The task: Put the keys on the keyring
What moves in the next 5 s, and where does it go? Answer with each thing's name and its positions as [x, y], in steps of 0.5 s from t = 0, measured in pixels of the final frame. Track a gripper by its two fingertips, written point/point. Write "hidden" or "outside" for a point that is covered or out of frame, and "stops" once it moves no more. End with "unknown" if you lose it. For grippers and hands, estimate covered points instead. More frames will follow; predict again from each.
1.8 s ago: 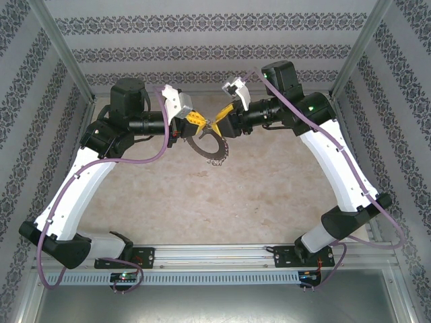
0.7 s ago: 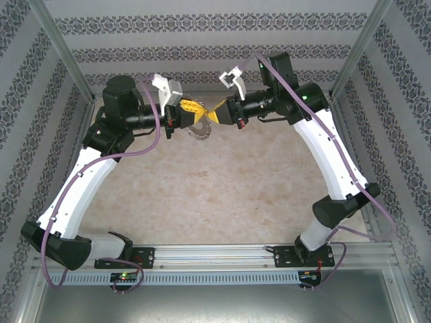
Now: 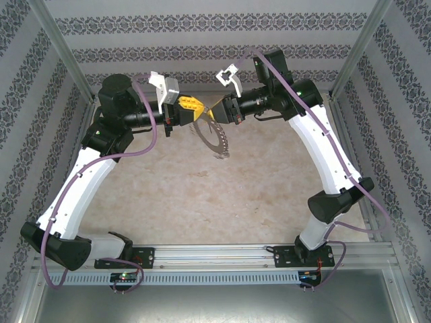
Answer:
metal disc with keyrings: [209, 133] [204, 129] [203, 131] [206, 134] [203, 137] [205, 138] [209, 144] [209, 143] [207, 136] [208, 132] [209, 131]
yellow-headed key: [209, 113] [207, 118] [206, 122] [206, 118] [205, 113] [205, 115] [209, 123] [210, 126] [211, 125] [211, 121] [210, 116]
robot's left gripper: [203, 107]/[203, 107] [201, 105]/[201, 105] [202, 105]/[202, 105] [202, 106]/[202, 106] [201, 106]/[201, 106] [197, 105]/[199, 113] [204, 116]/[206, 124] [208, 123]/[208, 123] [209, 123]/[209, 123] [204, 110]/[204, 110] [202, 109]/[202, 109]
robot's right gripper: [206, 117]/[208, 115] [215, 114]/[219, 108] [213, 110]/[217, 102] [206, 114]/[208, 107] [203, 113]/[203, 112] [207, 116]/[207, 116] [210, 123]/[210, 122] [211, 125]/[211, 124] [211, 131]/[214, 123] [216, 119]/[218, 112] [211, 115]/[213, 110]

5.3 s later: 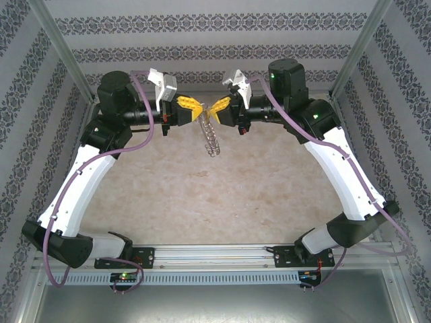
metal disc with keyrings: [209, 131] [206, 131] [205, 130] [206, 128] [205, 127] [201, 127] [204, 124] [207, 147] [194, 166] [181, 168] [181, 168]
yellow-headed key: [209, 114] [209, 112] [207, 111] [206, 108] [206, 105] [206, 102] [207, 101] [210, 135] [196, 152] [180, 145] [180, 145]
robot's left gripper: [201, 108]/[201, 108] [201, 108]/[201, 108] [200, 106]/[200, 106] [200, 105]/[200, 105] [199, 104]/[199, 104] [200, 105]/[200, 105] [199, 106]/[200, 113] [185, 117]/[192, 127] [177, 120]/[186, 127] [169, 124]/[184, 131] [159, 144]/[179, 146]
robot's right gripper: [211, 113]/[211, 112] [210, 113]/[210, 112] [207, 113]/[207, 112] [205, 108]/[205, 108] [211, 100]/[211, 99] [208, 97]/[208, 96] [206, 94]/[206, 94] [208, 103]/[209, 102] [210, 111]/[210, 110] [235, 128]/[241, 125] [253, 146]/[274, 142]

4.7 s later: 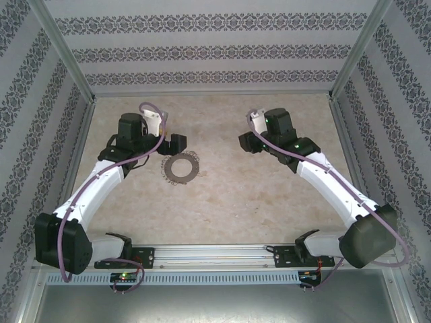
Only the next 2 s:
robot's left gripper: [167, 133]/[186, 139] [150, 147]/[172, 147] [127, 151]/[151, 151] stops
robot's right gripper: [242, 137]/[252, 133] [264, 142]/[287, 142] [282, 145]/[305, 148] stops

